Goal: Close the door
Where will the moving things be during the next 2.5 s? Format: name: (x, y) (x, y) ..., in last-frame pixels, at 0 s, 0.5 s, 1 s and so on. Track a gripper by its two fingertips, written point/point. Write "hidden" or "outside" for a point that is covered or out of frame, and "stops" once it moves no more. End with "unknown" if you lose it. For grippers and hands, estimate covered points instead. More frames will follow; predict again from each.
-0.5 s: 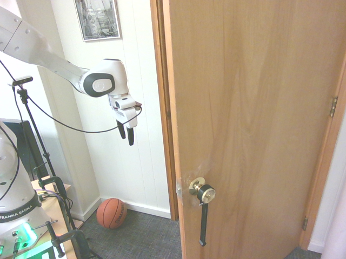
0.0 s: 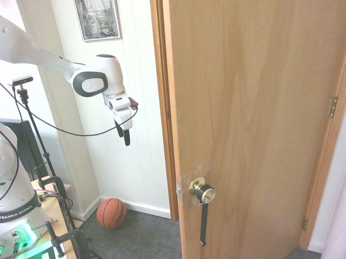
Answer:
wooden door with brass knob: (250, 127) (250, 127) (250, 127) (250, 127) (250, 127) (240, 124)
gripper: (128, 145)/(122, 137) (122, 157)/(120, 145) (126, 180)/(128, 162) (138, 212)/(146, 185) (198, 211)/(200, 182) (183, 158)/(179, 140)

